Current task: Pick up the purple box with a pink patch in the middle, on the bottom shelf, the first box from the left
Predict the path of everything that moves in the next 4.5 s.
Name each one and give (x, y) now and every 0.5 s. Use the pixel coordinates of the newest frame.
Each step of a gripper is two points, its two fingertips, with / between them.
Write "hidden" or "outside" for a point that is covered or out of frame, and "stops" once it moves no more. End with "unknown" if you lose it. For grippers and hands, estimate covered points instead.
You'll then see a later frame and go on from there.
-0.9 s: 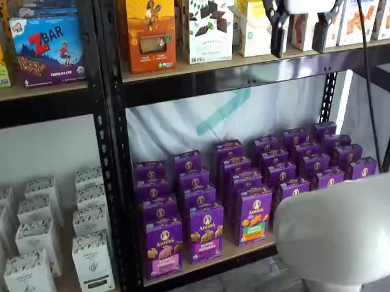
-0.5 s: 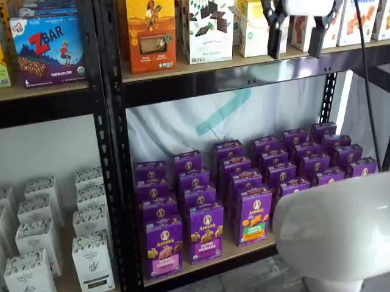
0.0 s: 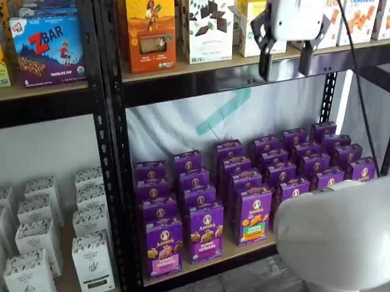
white gripper with black fingers: (264, 81)/(304, 75) (250, 114)/(288, 108) (237, 147)/(273, 139) (224, 176)/(259, 168) (210, 203)/(244, 196) (195, 230)/(229, 223) (185, 244)/(218, 237) (176, 243)/(208, 236) (171, 235)/(202, 229) (169, 228)/(198, 222)

